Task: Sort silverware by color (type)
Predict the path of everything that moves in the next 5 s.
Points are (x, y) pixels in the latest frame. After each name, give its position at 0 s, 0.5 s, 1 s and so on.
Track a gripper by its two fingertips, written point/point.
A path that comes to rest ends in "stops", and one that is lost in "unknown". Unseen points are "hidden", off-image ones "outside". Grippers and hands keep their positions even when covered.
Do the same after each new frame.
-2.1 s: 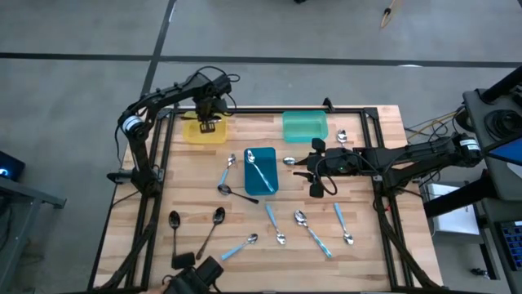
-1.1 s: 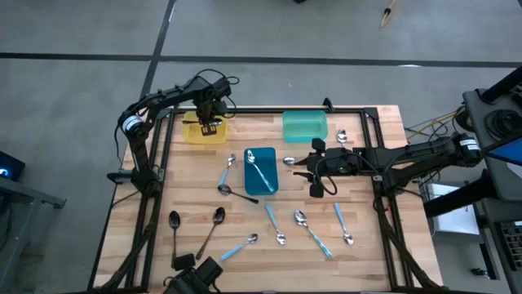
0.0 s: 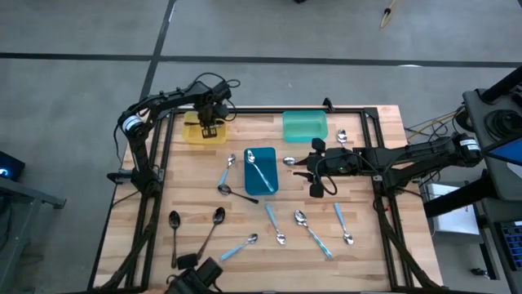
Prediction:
robot's left gripper: (207, 125)/(207, 125) (209, 123)/(209, 123) (209, 124)/(209, 124) (207, 127)/(207, 127) (207, 127)/(207, 128) (208, 124)/(208, 125) (223, 128)/(223, 129) (247, 161)/(248, 162) (251, 168)/(251, 169) stops
robot's right gripper: (293, 172)/(294, 166) (293, 172)/(294, 166) (293, 172)/(294, 166) (293, 172)/(294, 166) (293, 172)/(294, 166) (293, 172)/(294, 166) (299, 176)/(301, 171) (299, 174)/(302, 170) (316, 176)/(319, 173) (331, 201)/(336, 199) (334, 209)/(340, 206)

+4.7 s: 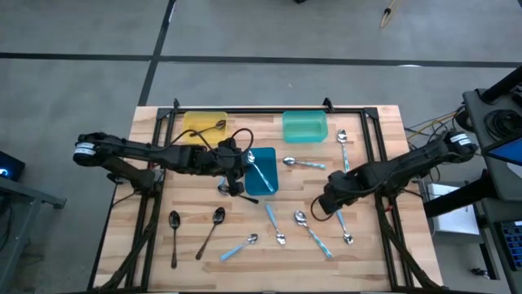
small blue-handled spoon: (343, 224) (343, 224) (343, 222) (342, 219) (341, 217) (311, 184) (287, 165) (285, 161) (285, 158) (278, 162) (265, 173)
robot's left gripper: (252, 167)/(252, 168) (253, 167)/(253, 168) (253, 167)/(253, 168) (254, 167)/(254, 168) (255, 166)/(255, 167) (264, 162)/(264, 163) (274, 171)/(275, 174) (280, 168)/(282, 179) (283, 160)/(285, 167) (284, 162)/(284, 162) (259, 184)/(259, 184)
robot's right gripper: (333, 207)/(338, 204) (335, 209)/(340, 206) (334, 210)/(339, 207) (334, 210)/(337, 208) (328, 203)/(329, 202) (302, 167)/(303, 166) (287, 154)/(288, 153) (288, 150)/(289, 149) (289, 147)/(290, 146) (288, 147)/(289, 146) (287, 178)/(287, 173)

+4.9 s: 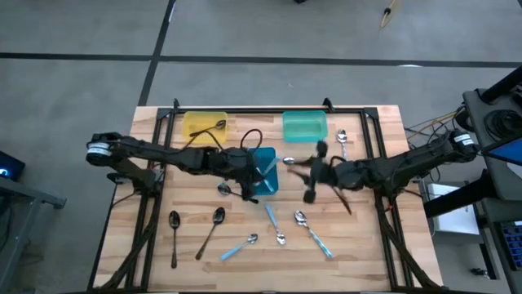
small blue-handled spoon: (267, 171) (259, 183) (254, 189) (255, 189) (256, 188) (257, 187) (268, 172) (284, 142) (297, 122) (300, 118) (304, 119)
robot's left gripper: (264, 179)/(264, 179) (252, 196)/(252, 196) (251, 200)/(251, 200) (251, 200)/(251, 200) (254, 200)/(254, 200) (255, 197)/(256, 198) (253, 174)/(254, 180) (244, 145)/(245, 154) stops
robot's right gripper: (288, 171)/(289, 166) (273, 185)/(272, 178) (264, 187)/(260, 178) (263, 179)/(259, 173) (264, 178)/(261, 174) (266, 179)/(264, 177) (280, 167)/(279, 165) (291, 138)/(291, 136) (308, 126)/(308, 124) (302, 122)/(302, 121) (307, 121)/(307, 120)

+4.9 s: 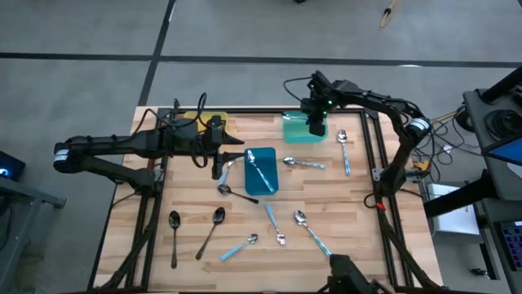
robot's left gripper: (244, 144)/(245, 153) (244, 143)/(245, 153) (244, 143)/(245, 153) (244, 143)/(245, 153) (243, 148)/(244, 156) (239, 174)/(241, 181) (226, 202)/(230, 208) (219, 215)/(224, 221) (218, 229)/(223, 235) (215, 229)/(221, 236) (209, 226)/(215, 232)
robot's right gripper: (306, 122)/(306, 120) (310, 126)/(310, 124) (309, 128)/(309, 126) (309, 128)/(309, 125) (307, 120)/(308, 118) (304, 125)/(304, 123) (307, 147)/(307, 144) (305, 160)/(305, 158) (304, 171)/(304, 168) stops

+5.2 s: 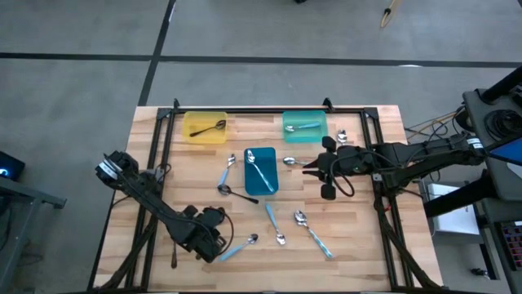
large black spoon: (211, 231) (211, 231) (212, 231) (212, 232) (209, 233) (216, 234) (224, 209) (224, 172) (222, 136) (210, 122) (203, 113)
robot's left gripper: (209, 224)/(215, 230) (211, 225)/(217, 231) (211, 227)/(216, 232) (212, 230)/(212, 230) (211, 232)/(211, 232) (218, 234)/(218, 234) (230, 208)/(230, 208) (227, 166)/(227, 166) (222, 137)/(222, 137) (214, 124)/(214, 124) (207, 115)/(207, 115)
robot's right gripper: (303, 172)/(303, 169) (302, 171)/(302, 168) (302, 171)/(302, 168) (302, 171)/(302, 168) (302, 171)/(302, 169) (302, 172)/(302, 169) (302, 173)/(302, 171) (298, 165)/(298, 162) (297, 147)/(297, 144) (298, 140)/(299, 137) (302, 126)/(302, 124)

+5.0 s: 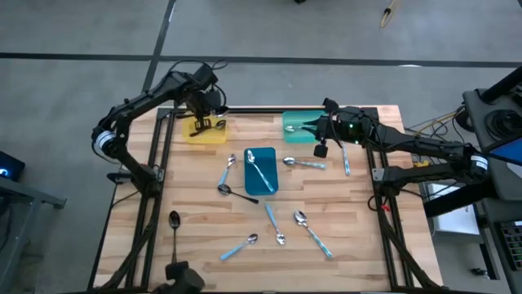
large black spoon: (203, 113) (200, 120) (200, 121) (201, 122) (202, 125) (203, 127) stops
robot's left gripper: (207, 115)/(207, 115) (202, 121)/(202, 121) (203, 122)/(203, 122) (205, 124)/(205, 124) (205, 125)/(205, 125) (206, 128)/(206, 128) (208, 126)/(208, 126) (209, 125)/(209, 125) (208, 125)/(209, 126) (208, 124)/(209, 125) (216, 119)/(217, 120)

